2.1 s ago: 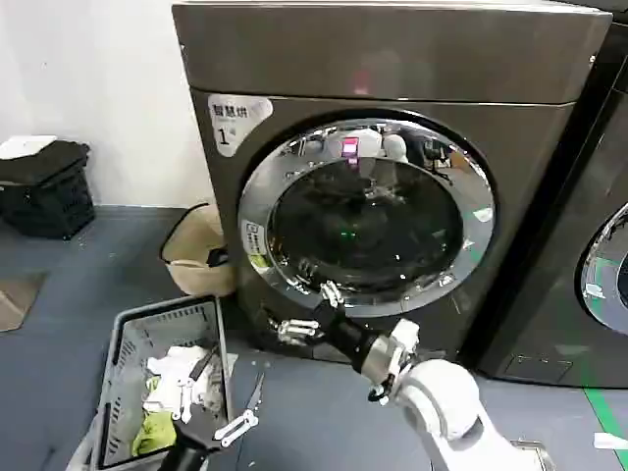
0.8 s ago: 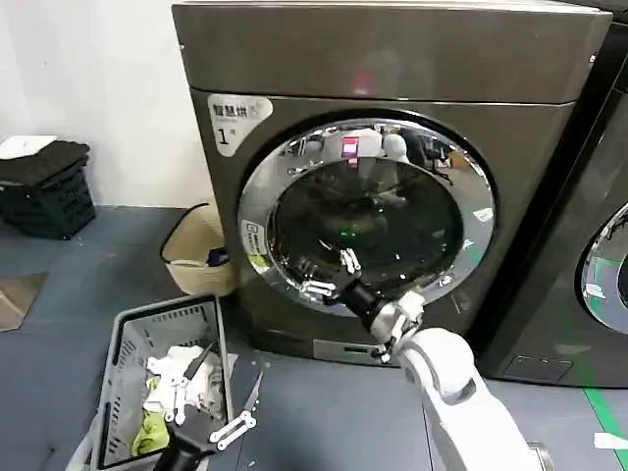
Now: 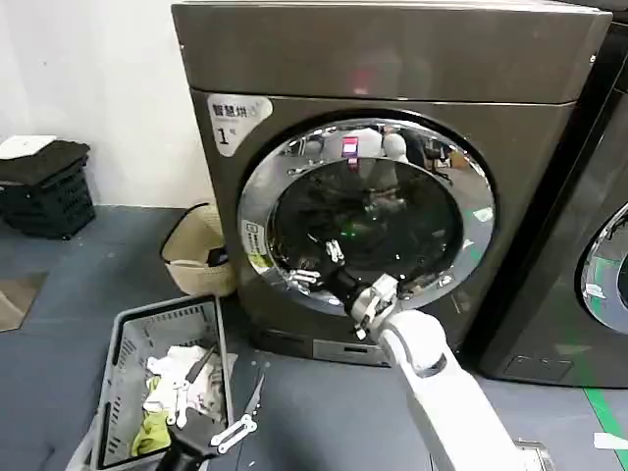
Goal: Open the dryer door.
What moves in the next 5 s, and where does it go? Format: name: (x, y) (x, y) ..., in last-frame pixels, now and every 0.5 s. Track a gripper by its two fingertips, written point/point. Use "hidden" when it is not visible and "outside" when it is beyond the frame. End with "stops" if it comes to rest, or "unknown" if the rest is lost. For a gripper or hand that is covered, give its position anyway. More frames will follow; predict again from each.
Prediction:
round chrome-rimmed glass dryer door: (366, 218) (366, 218) (365, 219) (365, 220) (364, 223) (362, 232) (360, 241) (360, 260) (368, 280) (383, 301) (399, 316)
left gripper: (216, 345)/(264, 373) (216, 345)/(264, 374) (215, 346)/(263, 375) (214, 348)/(263, 375) (206, 347)/(255, 374) (170, 339)/(221, 363) (135, 330)/(187, 352) (124, 318)/(178, 339) (140, 305)/(192, 330) (164, 278)/(205, 313) (205, 276)/(240, 314)
right gripper: (272, 255)/(307, 234) (260, 246)/(295, 225) (246, 248)/(278, 222) (233, 249)/(260, 220) (222, 256)/(246, 222) (225, 282)/(246, 245) (227, 309)/(245, 267) (241, 361)/(263, 304) (270, 412)/(287, 334) (320, 469)/(316, 368) (360, 465)/(352, 379)

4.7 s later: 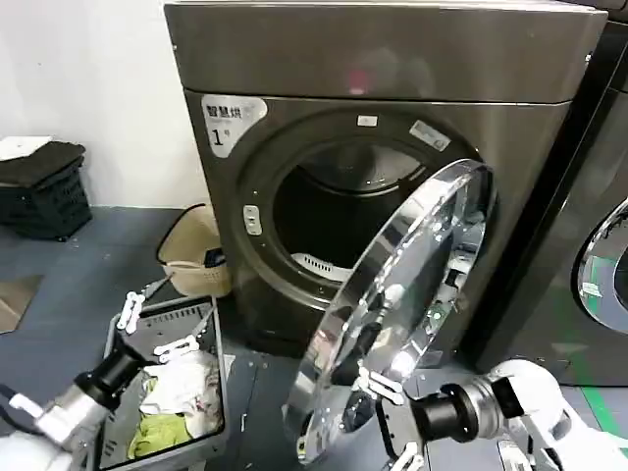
round chrome-rimmed glass dryer door: (391, 309) (404, 320) (405, 322) (407, 323) (432, 329) (477, 338) (535, 335) (571, 327) (583, 300) (585, 291) (587, 303)
left gripper: (175, 272)/(214, 306) (225, 279)/(257, 319) (271, 291)/(296, 337) (317, 308)/(336, 358) (361, 318)/(377, 372) (404, 324)/(423, 380) (454, 323)/(469, 378) (493, 313)/(508, 367) (521, 307)/(537, 360) (517, 317)/(533, 372) (445, 322)/(458, 379)
right gripper: (341, 469)/(332, 380) (372, 461)/(365, 378) (424, 432)/(426, 357) (550, 404)/(567, 347) outside outside outside outside outside outside outside

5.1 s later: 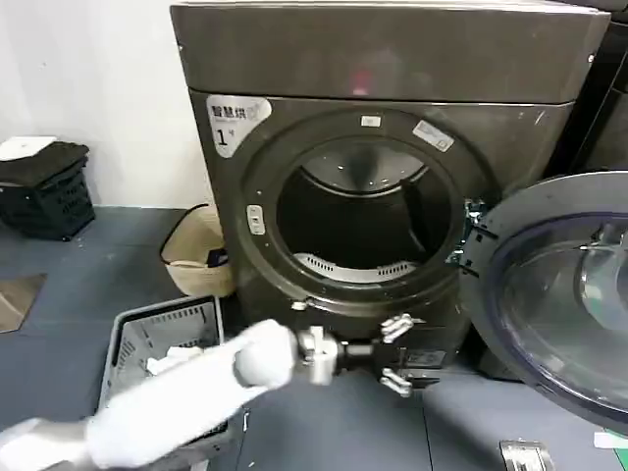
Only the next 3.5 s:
left gripper: (429, 322)/(441, 380) (303, 331)/(297, 369) (191, 351)/(185, 362) (168, 353)/(164, 359) stops

